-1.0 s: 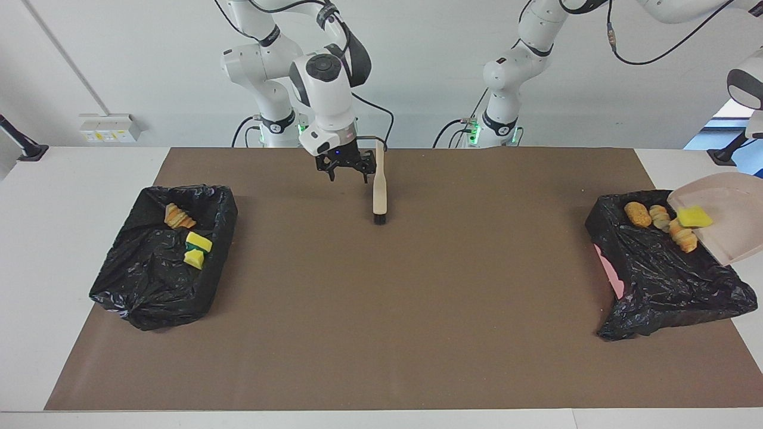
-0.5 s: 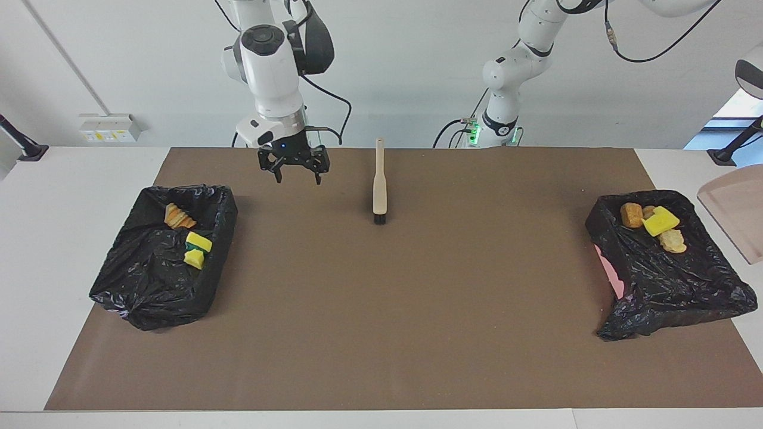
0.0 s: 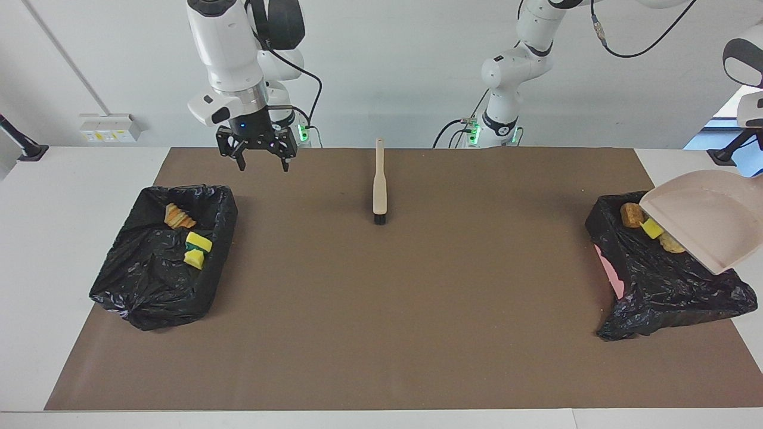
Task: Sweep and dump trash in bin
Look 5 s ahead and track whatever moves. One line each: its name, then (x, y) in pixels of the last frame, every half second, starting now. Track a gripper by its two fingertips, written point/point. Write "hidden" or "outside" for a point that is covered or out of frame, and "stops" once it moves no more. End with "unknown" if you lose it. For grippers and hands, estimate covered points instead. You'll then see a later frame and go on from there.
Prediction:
beige dustpan: (711, 217) (622, 244) (539, 266) (470, 280) (420, 297) (392, 307) (383, 307) stops
robot's left gripper: outside (662, 188)/(677, 195) (543, 211)/(556, 214) (459, 225)/(471, 226) (401, 243)/(414, 242) (372, 259)/(384, 259) (372, 260)/(384, 260) (374, 259)/(403, 258) (438, 209)/(477, 209) (515, 151)/(557, 157) (571, 130)/(616, 135)
robot's right gripper: (243, 168)/(283, 169) (183, 147)/(225, 149) (154, 136)/(196, 139) (156, 124)/(198, 127) stops

